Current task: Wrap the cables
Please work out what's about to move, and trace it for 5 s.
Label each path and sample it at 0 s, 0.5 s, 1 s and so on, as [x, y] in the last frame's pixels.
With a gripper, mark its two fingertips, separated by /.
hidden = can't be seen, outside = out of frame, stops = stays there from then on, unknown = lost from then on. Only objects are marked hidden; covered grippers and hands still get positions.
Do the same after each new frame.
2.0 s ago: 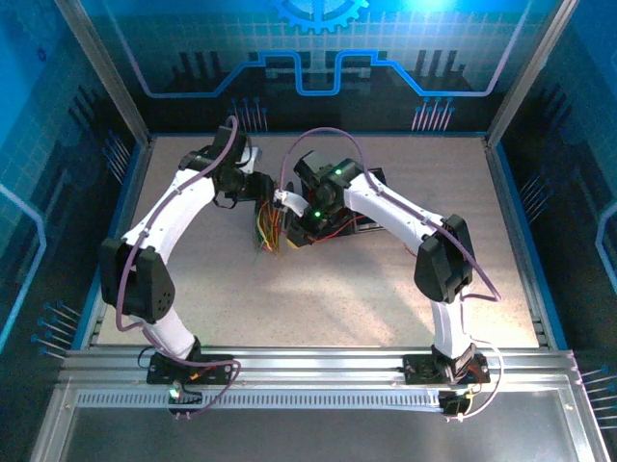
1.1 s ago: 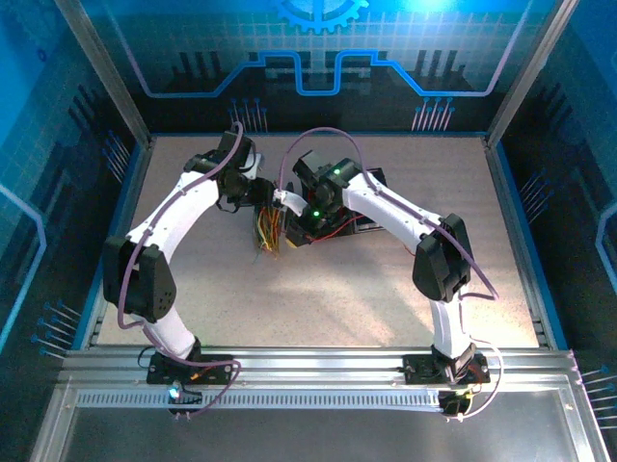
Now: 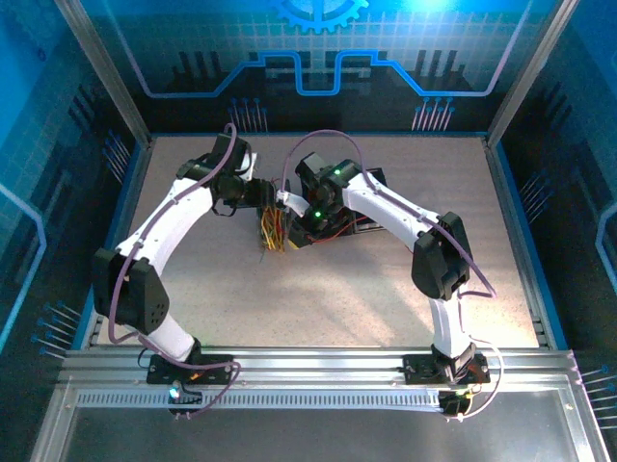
grey spool with coloured wires: [274, 216] [274, 216] [274, 213] [271, 209] [263, 207] [255, 209] [252, 211] [253, 214] [256, 212] [267, 204] [285, 218]
long red cable: [381, 238] [381, 238] [383, 239] [389, 239] [386, 239] [382, 239] [379, 239] [377, 239] [382, 231] [390, 228] [391, 203]
robot's left gripper: [253, 200]/[269, 199] [254, 204]/[265, 203] [260, 201]/[261, 200] [252, 200]/[253, 200] [242, 199]/[243, 199] [232, 202]/[233, 201] [230, 207]/[231, 206] [231, 210]/[232, 209] [233, 210]/[234, 210] [236, 199]/[236, 199] [250, 210]/[250, 210]
robot's right gripper: [293, 246]/[293, 245] [292, 247]/[292, 246] [287, 251]/[293, 245] [293, 228]/[315, 215] [335, 198]/[356, 199] [369, 224]/[389, 236] [361, 202]/[366, 223] [363, 200]/[364, 212] [377, 215]/[377, 215] [373, 242]/[373, 243] [367, 211]/[367, 211]

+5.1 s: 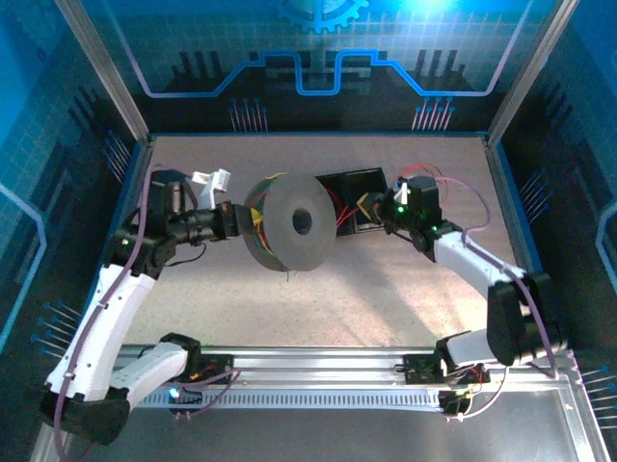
grey spool with coloured wires: [289, 221] [303, 241] [294, 244] [272, 260] [266, 256] [262, 255] [262, 257] [266, 256] [268, 244] [259, 228] [255, 220]
long red cable: [391, 197] [366, 168] [283, 151] [272, 174] [274, 171] [275, 170] [272, 171] [252, 159] [225, 144] [217, 152] [235, 147]
robot's left gripper: [257, 217]/[258, 217] [276, 236]/[277, 236] [271, 236]/[272, 236] [253, 250]/[254, 250] [245, 242]/[246, 242] [245, 244]/[246, 244] [245, 245]/[246, 245] [248, 248]/[249, 249] [250, 239]/[251, 239] [235, 221]/[236, 221] [227, 230]/[228, 229]
robot's right gripper: [361, 202]/[361, 203] [326, 174]/[327, 174] [305, 191]/[311, 189] [334, 179]/[356, 176] [316, 184]/[335, 190] [302, 174]/[315, 188] [296, 176]/[301, 185] [296, 155]/[297, 156] [278, 156]/[279, 156] [256, 195]/[257, 195] [272, 227]/[273, 228]

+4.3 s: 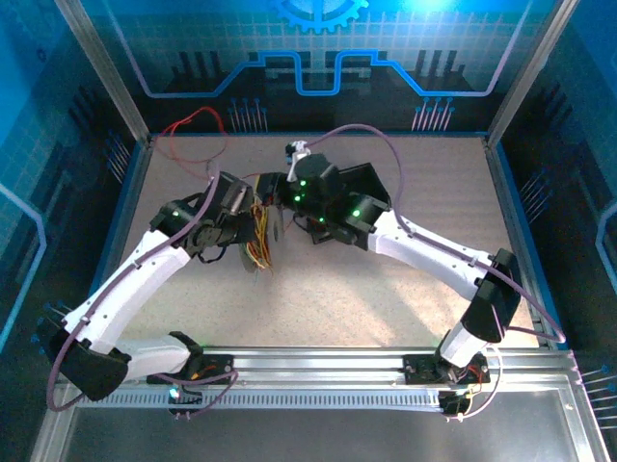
grey spool with coloured wires: [260, 231] [257, 223] [253, 215] [253, 209] [265, 212] [249, 213] [235, 206] [237, 203] [239, 206] stops
long red cable: [210, 154] [228, 149] [246, 144] [265, 146] [291, 176] [284, 186] [277, 190] [280, 191] [282, 193] [286, 193] [291, 188]
robot's left gripper: [242, 226]/[243, 226] [229, 227]/[230, 226] [228, 225]/[229, 224] [231, 211]/[232, 210] [242, 212]/[243, 212] [223, 221]/[224, 221] [206, 206]/[207, 206] [211, 207]/[212, 207] [214, 208]/[215, 208] [218, 209]/[219, 209] [238, 219]/[240, 219]
robot's right gripper: [259, 181]/[260, 181] [268, 217]/[269, 217] [269, 227]/[274, 231] [271, 236]/[299, 238] [316, 227]/[338, 221] [320, 196]/[343, 202] [306, 203]/[329, 209] [298, 194]/[310, 191] [285, 176]/[293, 174] [291, 178]/[292, 178] [290, 128]/[291, 128]

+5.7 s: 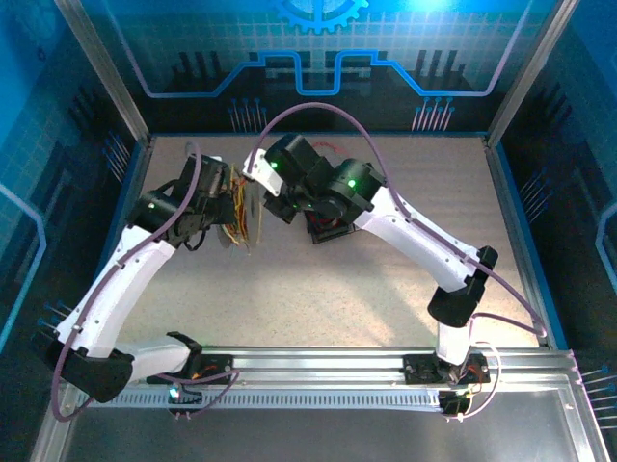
grey spool with coloured wires: [239, 207] [235, 197] [231, 188] [228, 178] [229, 158] [237, 158] [238, 164] [240, 170] stops
long red cable: [300, 180] [299, 203] [299, 227] [298, 250] [301, 244] [318, 242] [317, 244] [315, 256] [312, 258] [314, 255] [324, 246]
robot's left gripper: [218, 203]/[219, 203] [197, 198]/[198, 197] [198, 189]/[199, 189] [198, 179]/[198, 178] [198, 167]/[199, 166] [203, 166]/[204, 165] [206, 172]/[207, 172] [209, 178]/[210, 177] stops
robot's right gripper: [271, 193]/[272, 192] [254, 263]/[255, 261] [261, 251]/[262, 250] [261, 226]/[262, 225] [267, 230]/[273, 225] [274, 234]/[290, 219] [297, 219]/[321, 210] [358, 232]/[373, 233] [353, 247]/[364, 249] [343, 248]/[349, 249] [342, 247]/[347, 248]

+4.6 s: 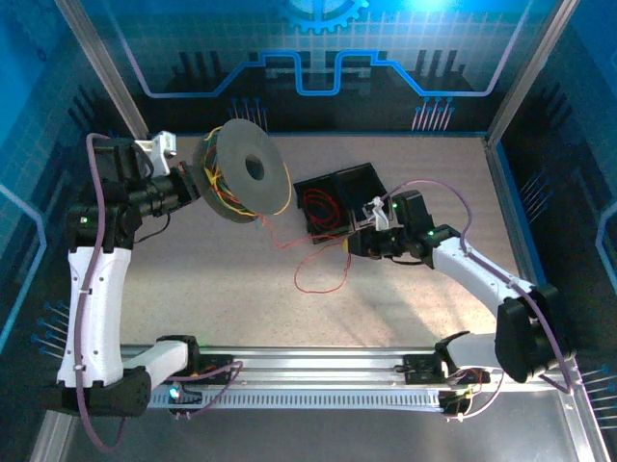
grey spool with coloured wires: [242, 170] [244, 172] [246, 174] [275, 190] [306, 227] [309, 223] [300, 211] [273, 195] [260, 194] [260, 189] [264, 182]
long red cable: [314, 254] [326, 244] [337, 234] [368, 204] [389, 189] [366, 165] [338, 168] [304, 207] [293, 245] [293, 245] [297, 240]
robot's left gripper: [210, 177]/[211, 177] [210, 178]/[211, 177] [214, 180]/[215, 179] [240, 193]/[241, 193] [272, 233]/[273, 233] [287, 237]/[288, 238] [280, 218]/[281, 218] [255, 197]/[256, 197] [240, 195]/[241, 195] stops
robot's right gripper: [344, 247]/[347, 248] [343, 248]/[346, 249] [373, 231]/[374, 231] [403, 193]/[404, 193] [423, 167]/[424, 168] [383, 130]/[384, 130] [321, 152]/[322, 152] [283, 202]/[284, 202] [278, 242]/[279, 242] [274, 237]/[275, 237] [280, 234]/[280, 234]

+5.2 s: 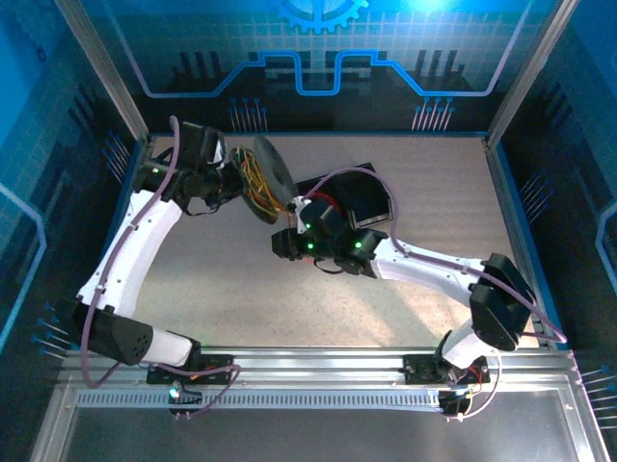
grey spool with coloured wires: [265, 180] [273, 179] [276, 184] [277, 190] [278, 196] [279, 193] [279, 177] [295, 209] [310, 241] [317, 256] [320, 258]
long red cable: [298, 238] [305, 239] [301, 242] [296, 251] [293, 259] [299, 260] [319, 250] [349, 244] [380, 238] [378, 221] [366, 192]
robot's left gripper: [244, 187]/[245, 186] [251, 185]/[252, 185] [252, 190]/[254, 189] [251, 198]/[252, 198] [254, 200]/[255, 200] [256, 200]/[257, 200] [248, 179]/[249, 178] [249, 177]/[250, 177] [278, 237]/[279, 238] [298, 255]/[299, 256] [300, 259]/[301, 260]
robot's right gripper: [274, 242]/[283, 240] [279, 237]/[303, 225] [307, 239]/[327, 223] [321, 236]/[331, 209] [295, 250]/[290, 226] [298, 230]/[298, 229] [384, 191]/[385, 191] [425, 194]/[425, 194] [443, 171]/[444, 172] [442, 143]/[443, 143] [392, 116]/[392, 117]

